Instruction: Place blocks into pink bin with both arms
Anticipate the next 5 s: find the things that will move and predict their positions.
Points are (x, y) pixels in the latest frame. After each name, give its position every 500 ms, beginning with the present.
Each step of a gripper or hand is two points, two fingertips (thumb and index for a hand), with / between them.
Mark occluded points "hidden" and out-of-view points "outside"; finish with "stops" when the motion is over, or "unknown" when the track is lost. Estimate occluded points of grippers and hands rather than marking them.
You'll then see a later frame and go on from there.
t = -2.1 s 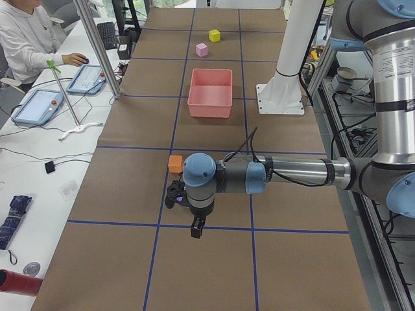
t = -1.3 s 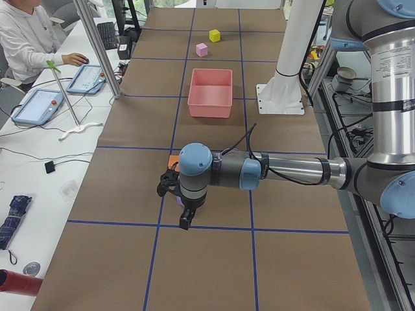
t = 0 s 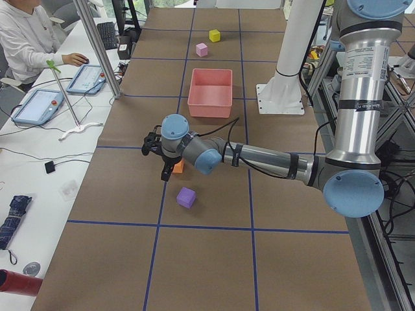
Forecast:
orange block: (176, 164) (176, 164) (176, 164) (176, 164) (176, 161) (176, 148) (183, 114) (201, 84) (204, 88) (206, 95) (208, 101)
robot's left gripper: (167, 178)/(174, 160) (172, 166)/(176, 151) (170, 166)/(174, 151) (173, 168)/(177, 154) (174, 170)/(178, 157) (174, 157)/(178, 148) (179, 115)/(181, 107) (200, 88)/(201, 81) (207, 88)/(208, 77) (186, 108)/(193, 98) (172, 130)/(182, 120)
robot's right gripper: (195, 6)/outside (195, 6)/outside (195, 7)/(191, 0) (195, 7)/(192, 1) (195, 7)/(192, 1) (195, 8)/(192, 1) (195, 8)/(192, 3) (192, 18)/(190, 13) (193, 29)/(191, 24) (197, 38)/(193, 33) (201, 46)/(196, 40)

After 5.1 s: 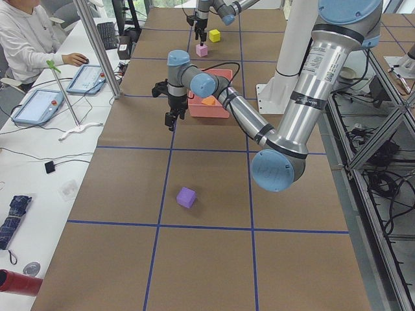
pink block: (202, 50) (201, 50) (200, 50) (199, 50) (199, 51) (201, 53) (206, 63) (208, 77) (206, 85) stops
hand on the left: (82, 59)/(88, 60) (82, 59)/(88, 60) (82, 59)/(88, 60) (82, 59)/(88, 60) (81, 58)/(87, 59) (79, 56)/(85, 57) (65, 47)/(71, 49) (42, 52)/(47, 56) (24, 75)/(27, 79) (19, 98)/(18, 103) (18, 106)/(16, 111)
hand on the right: outside outside outside outside outside outside (52, 40)/(56, 42) outside outside (19, 34)/(14, 38) (11, 22)/(5, 25)
robot's left gripper: (171, 131)/(182, 120) (171, 131)/(181, 120) (171, 131)/(181, 120) (170, 133)/(180, 122) (163, 156)/(174, 143) (162, 185)/(175, 170) (167, 190)/(179, 175) (168, 194)/(180, 178) (168, 201)/(178, 184) (172, 199)/(183, 183) (179, 202)/(190, 187)
robot's right gripper: (201, 47)/(197, 41) (204, 52)/(199, 46) (204, 55)/(200, 50) (200, 54)/(198, 50) (196, 51)/(195, 47) (199, 54)/(200, 50) (206, 67)/(208, 63) (208, 78)/(212, 70) (206, 70)/(208, 63) (199, 59)/(200, 51) (196, 53)/(196, 45)

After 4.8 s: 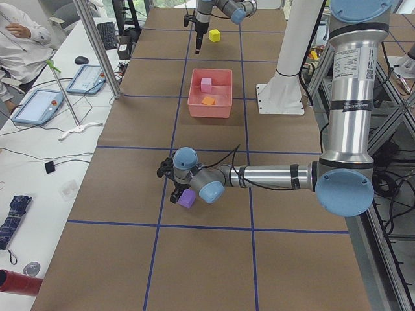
purple block: (186, 198) (186, 194) (186, 191) (184, 181) (176, 140) (189, 124) (201, 108) (214, 92) stops
hand on the right: (12, 24)/(6, 27) (9, 18)/(4, 21) (5, 13)/(2, 15) (2, 7)/(0, 10) (4, 5)/(0, 5) (4, 6)/(0, 6) (4, 6)/(0, 6) (5, 7)/(0, 6) (12, 15)/(9, 15) (33, 35)/(32, 38) (51, 54)/(52, 58)
robot's left gripper: (176, 200)/(187, 184) (182, 205)/(192, 190) (184, 204)/(193, 191) (183, 189)/(189, 179) (176, 145)/(180, 135) (185, 104)/(187, 95) (207, 81)/(207, 73) (215, 80)/(218, 69) (204, 94)/(210, 84) (197, 100)/(203, 90) (196, 100)/(203, 90)
robot's right gripper: (197, 55)/(198, 47) (195, 51)/(195, 43) (193, 45)/(192, 37) (192, 34)/(189, 27) (195, 28)/(192, 21) (204, 26)/(200, 19) (209, 28)/(205, 22) (209, 30)/(205, 25) (211, 32)/(206, 27) (214, 34)/(209, 30) (217, 37)/(212, 32)

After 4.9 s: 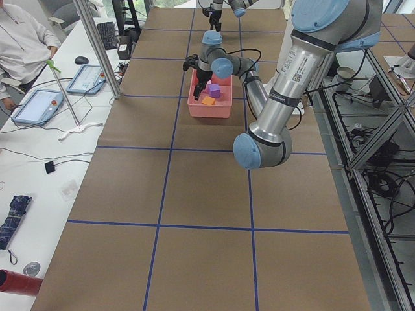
yellow block: hidden hidden hidden (200, 41) (198, 42) (201, 52) (202, 64) (201, 76) (200, 88) (200, 93) (200, 93)
robot's left gripper: (196, 100)/(203, 90) (196, 101)/(203, 91) (187, 107)/(195, 97) (164, 138)/(176, 127) (160, 173)/(172, 159) (158, 198)/(170, 179) (158, 200)/(170, 180) (158, 199)/(170, 180) (164, 206)/(174, 186) (171, 220)/(179, 198) (180, 232)/(187, 209)
robot's right gripper: (216, 36)/(212, 31) (217, 38)/(212, 33) (209, 41)/(207, 37) (199, 42)/(197, 39) (197, 42)/(196, 39) (198, 52)/(199, 48) (205, 69)/(207, 65) (205, 74)/(207, 66) (196, 65)/(198, 58) (183, 42)/(183, 35) (182, 20)/(181, 14)

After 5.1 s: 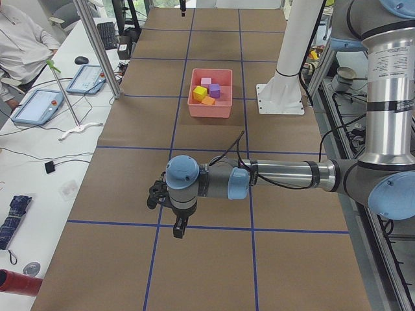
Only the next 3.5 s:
robot's left gripper: (181, 233)/(189, 209) (190, 224)/(196, 200) (192, 219)/(197, 195) (186, 217)/(193, 194) (188, 221)/(194, 198) stops
robot's right gripper: (183, 18)/(182, 11) (194, 7)/(192, 1) (206, 2)/outside (211, 2)/outside (209, 0)/outside stops

